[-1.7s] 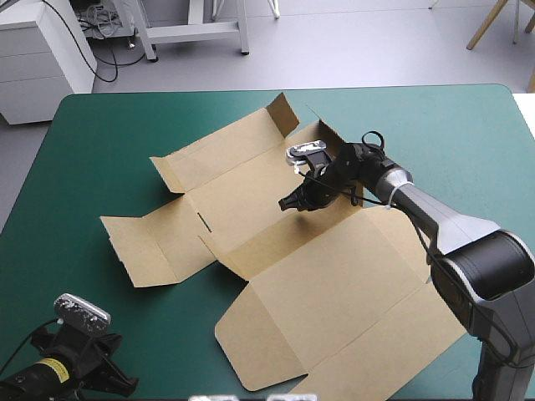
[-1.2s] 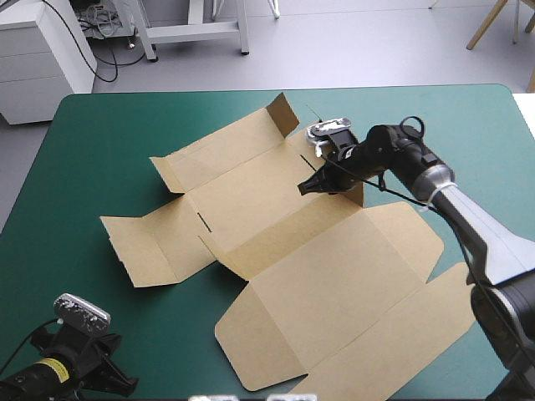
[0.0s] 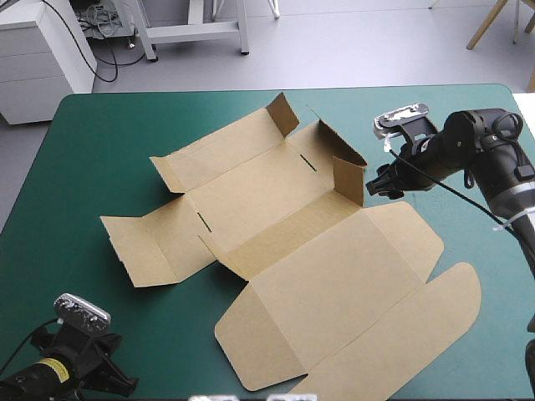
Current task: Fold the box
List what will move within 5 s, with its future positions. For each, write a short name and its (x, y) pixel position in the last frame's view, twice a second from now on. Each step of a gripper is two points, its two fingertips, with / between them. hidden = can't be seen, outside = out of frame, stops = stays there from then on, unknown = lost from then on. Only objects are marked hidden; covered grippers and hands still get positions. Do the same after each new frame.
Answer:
brown cardboard box: (297, 251) (297, 251) (297, 251) (295, 247) (293, 242) (295, 263) (291, 277) (290, 278) (285, 284) (278, 292) (276, 293)
left gripper: (115, 343)/(132, 384) (115, 343)/(132, 384) (115, 343)/(132, 384) (115, 343)/(132, 384) (115, 343)/(132, 384) (115, 343)/(132, 384) (115, 343)/(132, 384) (111, 334)/(128, 380) (102, 317)/(117, 371) stops
right gripper: (380, 194)/(395, 197) (358, 163)/(369, 172) (344, 170)/(353, 179) (338, 172)/(346, 179) (334, 167)/(340, 174) (314, 176)/(318, 182) (295, 190)/(298, 196) (293, 191)/(295, 197) (285, 195)/(287, 201) (271, 202)/(272, 209) (280, 195)/(283, 202)

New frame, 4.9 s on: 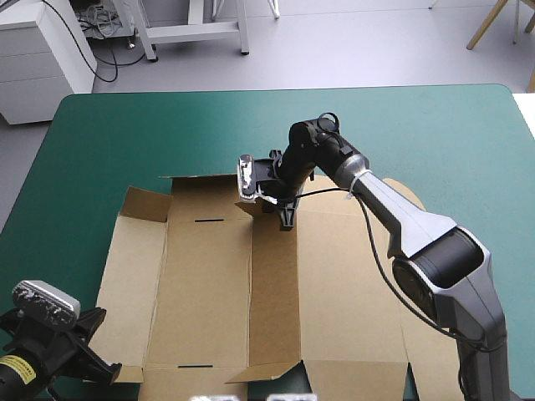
left gripper: (100, 316)/(115, 372) (100, 316)/(115, 372) (101, 316)/(115, 371) (103, 318)/(117, 370) (106, 320)/(119, 369) (116, 299)/(131, 336) (109, 250)/(128, 269) (68, 211)/(79, 221) (63, 233)/(73, 249) (66, 258)/(78, 279) (101, 293)/(115, 298)
right gripper: (267, 202)/(267, 211) (344, 159)/(356, 159) (397, 162)/(416, 155) (412, 240)/(431, 225) (428, 318)/(447, 295) (430, 338)/(448, 312) stops

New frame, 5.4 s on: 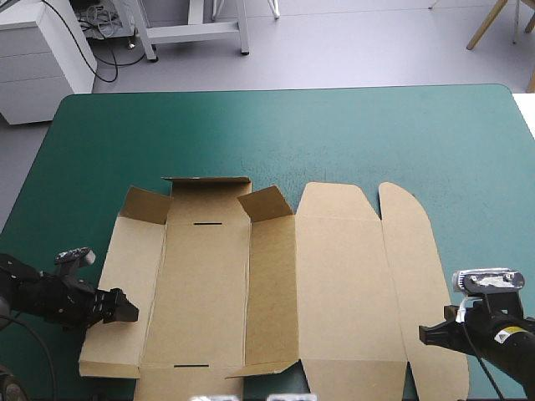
brown cardboard box: (274, 295) (276, 294) (272, 283) (280, 259) (315, 263) (327, 270) (335, 276) stops
left gripper: (121, 310)/(138, 316) (132, 319)/(139, 322) (143, 277)/(148, 281) (185, 182)/(189, 187) (238, 160)/(242, 167) (270, 167)/(271, 174) (296, 176)/(296, 183) (290, 180)/(290, 188) stops
right gripper: (429, 338)/(447, 312) (429, 338)/(447, 312) (429, 338)/(447, 312) (429, 338)/(447, 312) (429, 338)/(447, 312) (429, 338)/(447, 312) (429, 338)/(447, 312) (429, 338)/(445, 313) (427, 333)/(430, 307) (436, 258)/(439, 233) (445, 184)/(448, 159)

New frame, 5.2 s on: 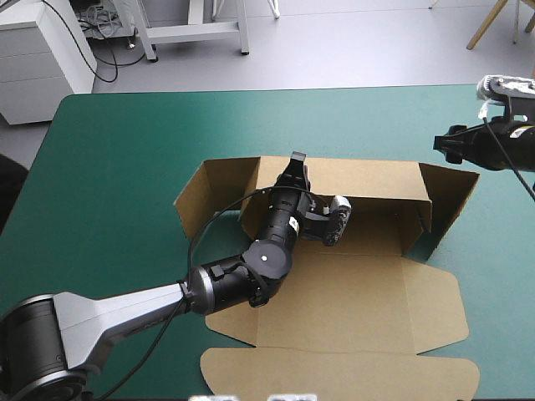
brown cardboard box: (334, 277) (330, 278) (324, 279) (323, 280) (323, 281) (323, 279) (323, 277) (323, 275) stops
left gripper: (293, 180)/(293, 187) (290, 179)/(290, 187) (285, 179)/(285, 186) (284, 180)/(284, 188) (284, 180)/(284, 188) (283, 180)/(283, 188) (283, 180)/(283, 187) (282, 179)/(282, 187) (286, 173)/(284, 196) (291, 167)/(286, 206) (301, 174)/(296, 222)
right gripper: (448, 159)/(451, 134) (433, 168)/(434, 147) (415, 184)/(415, 169) (413, 220)/(416, 207) (409, 243)/(407, 232) (402, 237)/(403, 228) (395, 232)/(400, 224) (389, 226)/(396, 221) stops

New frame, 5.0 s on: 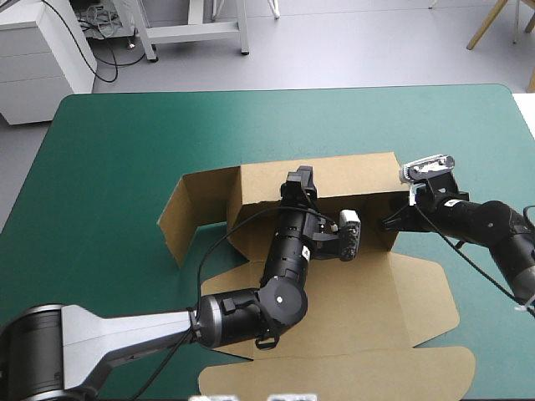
brown cardboard box: (318, 275) (318, 273) (317, 271) (314, 263) (308, 249) (306, 249) (306, 248) (313, 258) (331, 239) (362, 239) (353, 232)
left gripper: (303, 174)/(298, 222) (212, 171)/(228, 207) (121, 169)/(158, 192) (64, 169)/(108, 183) (62, 176)/(95, 187) (61, 178)/(90, 186) (73, 174)/(102, 183) (82, 178)/(108, 189) (82, 178)/(110, 189) (118, 171)/(133, 183) (140, 164)/(149, 180)
right gripper: (385, 225)/(394, 219) (383, 207)/(392, 204) (380, 189)/(391, 189) (373, 171)/(385, 172) (369, 151)/(381, 152) (374, 148)/(390, 149) (366, 176)/(386, 176) (360, 183)/(373, 180) (388, 164)/(398, 161) (433, 161)/(443, 160) (439, 158)/(449, 160)

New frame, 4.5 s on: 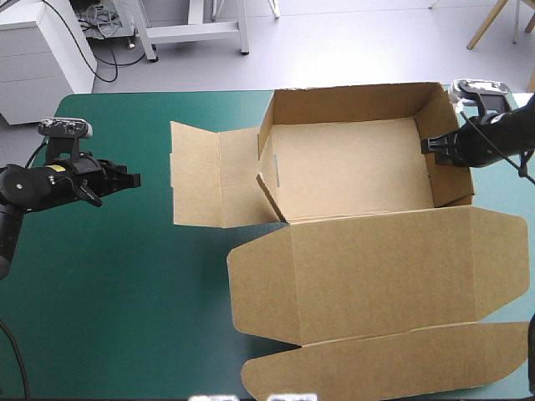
brown cardboard box: (365, 239) (352, 232) (333, 226) (319, 237) (284, 252) (264, 261) (248, 269) (236, 276) (245, 275) (256, 274) (269, 280)
left gripper: (121, 170)/(135, 182) (142, 164)/(150, 180) (157, 173)/(162, 186) (174, 180)/(178, 188) (187, 187)/(191, 192) (174, 199)/(181, 203) (156, 212)/(166, 214) (142, 224)/(154, 225) (156, 218)/(166, 218) (170, 210)/(180, 211) (188, 213)/(197, 215)
right gripper: (437, 160)/(447, 160) (440, 158)/(450, 160) (425, 160)/(434, 163) (383, 160)/(394, 163) (337, 173)/(347, 176) (317, 184)/(327, 186) (303, 193)/(313, 194) (293, 202)/(303, 203) (307, 203)/(317, 203) (322, 204)/(332, 204) (334, 213)/(344, 212)

